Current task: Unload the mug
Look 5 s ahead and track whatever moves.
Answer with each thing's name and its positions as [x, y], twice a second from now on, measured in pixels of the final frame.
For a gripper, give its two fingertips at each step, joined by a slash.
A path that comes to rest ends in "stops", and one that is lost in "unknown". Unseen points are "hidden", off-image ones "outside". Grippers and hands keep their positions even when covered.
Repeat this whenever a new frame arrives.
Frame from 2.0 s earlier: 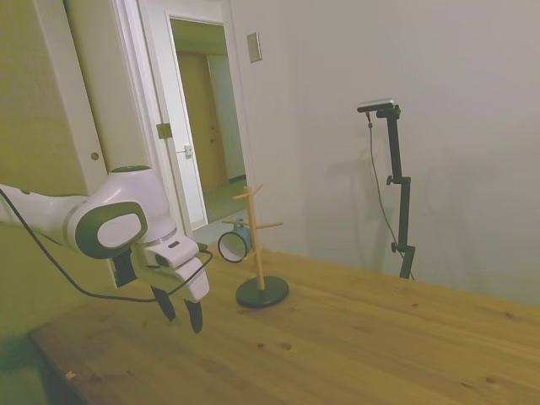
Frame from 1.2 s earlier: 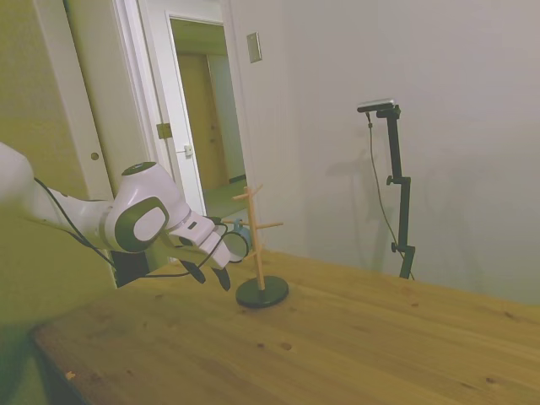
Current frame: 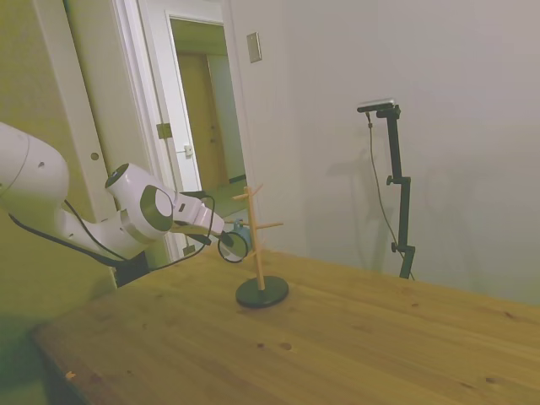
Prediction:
blue enamel mug: [236, 242] [236, 242] [236, 242] [236, 242] [235, 241] [235, 240] [234, 238] [231, 235] [228, 232] [224, 234] [218, 231]
gripper: [231, 243]/[211, 242] [239, 247]/[221, 245] [243, 247]/[225, 245] [241, 247]/[225, 246] [235, 247]/[229, 246] [231, 245]/[230, 245] [229, 242]/[229, 242] [224, 236]/[224, 236] [222, 234]/[222, 234] [218, 235]/[218, 235] [212, 232]/[212, 232]

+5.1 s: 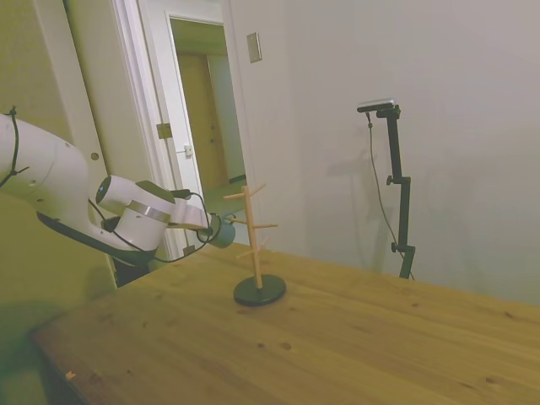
blue enamel mug: [217, 230] [207, 233] [196, 236] [202, 240] [218, 246] [247, 276] [274, 314] [284, 330] [285, 332] [288, 333] [289, 336]
gripper: [210, 231]/[210, 231] [205, 230]/[205, 230] [193, 232]/[193, 232] [175, 244]/[175, 244] [210, 245]/[210, 245] [242, 280]/[242, 280] [264, 321]/[264, 321] [270, 328]/[270, 328] [273, 329]/[273, 329] [277, 329]/[277, 329] [277, 333]/[277, 333]

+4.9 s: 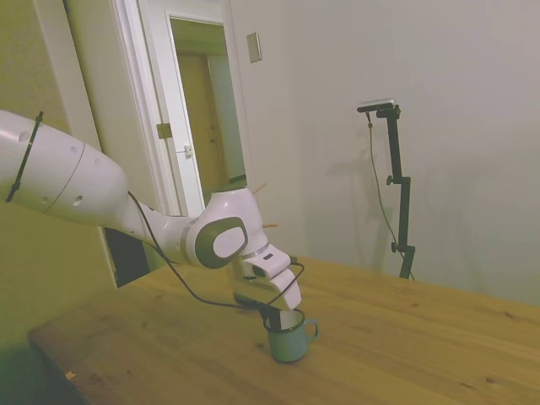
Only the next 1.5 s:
gripper: [277, 333]/[277, 333] [277, 333]/[277, 333] [278, 323]/[269, 319] [235, 273]/[216, 269]

